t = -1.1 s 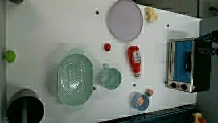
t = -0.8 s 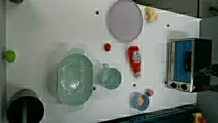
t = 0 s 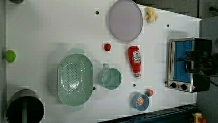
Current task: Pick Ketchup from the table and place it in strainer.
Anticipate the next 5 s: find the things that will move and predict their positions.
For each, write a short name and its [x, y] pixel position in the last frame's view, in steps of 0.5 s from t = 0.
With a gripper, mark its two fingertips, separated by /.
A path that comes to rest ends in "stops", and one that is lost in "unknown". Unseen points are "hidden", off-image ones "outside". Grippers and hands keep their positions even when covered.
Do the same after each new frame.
red ketchup bottle: [135, 60] [135, 60] [135, 60] [135, 60] [144, 59] [155, 57] [166, 55] [157, 61] [141, 67] [114, 71] [88, 75]
black robot gripper: [177, 59]/[187, 71] [157, 60]/[170, 63] [145, 61]/[157, 61] [133, 63]/[144, 63] [138, 62]/[149, 62] [148, 61]/[158, 61] [158, 59]/[168, 60] [147, 65]/[158, 65] [130, 71]/[141, 70] [104, 75]/[115, 74] [80, 78]/[91, 77]

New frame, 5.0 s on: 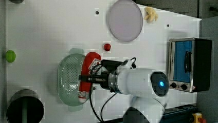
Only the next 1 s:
red ketchup bottle: [89, 75] [82, 76] [76, 76]
black robot gripper: [79, 78]/[90, 77] [93, 71]/[105, 72] [106, 65]/[120, 67]

